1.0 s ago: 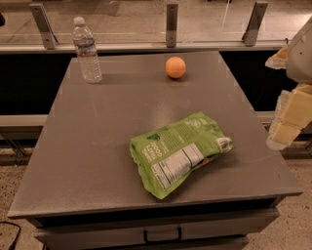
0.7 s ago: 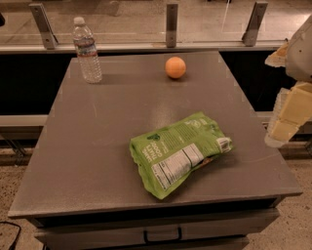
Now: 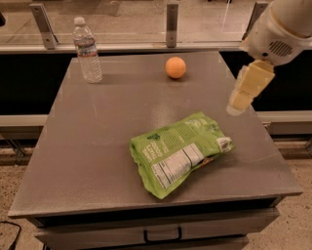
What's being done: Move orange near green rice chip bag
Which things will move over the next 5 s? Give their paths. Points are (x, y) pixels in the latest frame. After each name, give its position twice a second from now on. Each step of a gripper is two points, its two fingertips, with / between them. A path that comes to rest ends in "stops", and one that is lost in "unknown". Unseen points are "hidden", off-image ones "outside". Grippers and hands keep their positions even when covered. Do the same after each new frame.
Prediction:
orange: (175, 67) (175, 67) (175, 67) (175, 67) (175, 67) (175, 68) (173, 69) (174, 69) (175, 71) (180, 85) (178, 97)
robot gripper: (233, 111)/(241, 47) (207, 98)/(221, 45) (182, 84)/(201, 44) (171, 83)/(188, 49) (162, 81)/(179, 53) (163, 78)/(176, 56) (169, 76)/(173, 63) (171, 76)/(175, 64) (175, 79)/(177, 65) (181, 93)/(183, 78) (181, 106)/(181, 90)

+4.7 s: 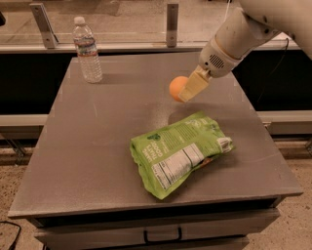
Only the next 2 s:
orange: (182, 89) (177, 101) (173, 107) (171, 110) (170, 111)
robot gripper: (183, 98)/(184, 83) (179, 111)/(180, 94) (176, 117)/(176, 100) (174, 120)/(174, 103) (174, 121)/(174, 104)

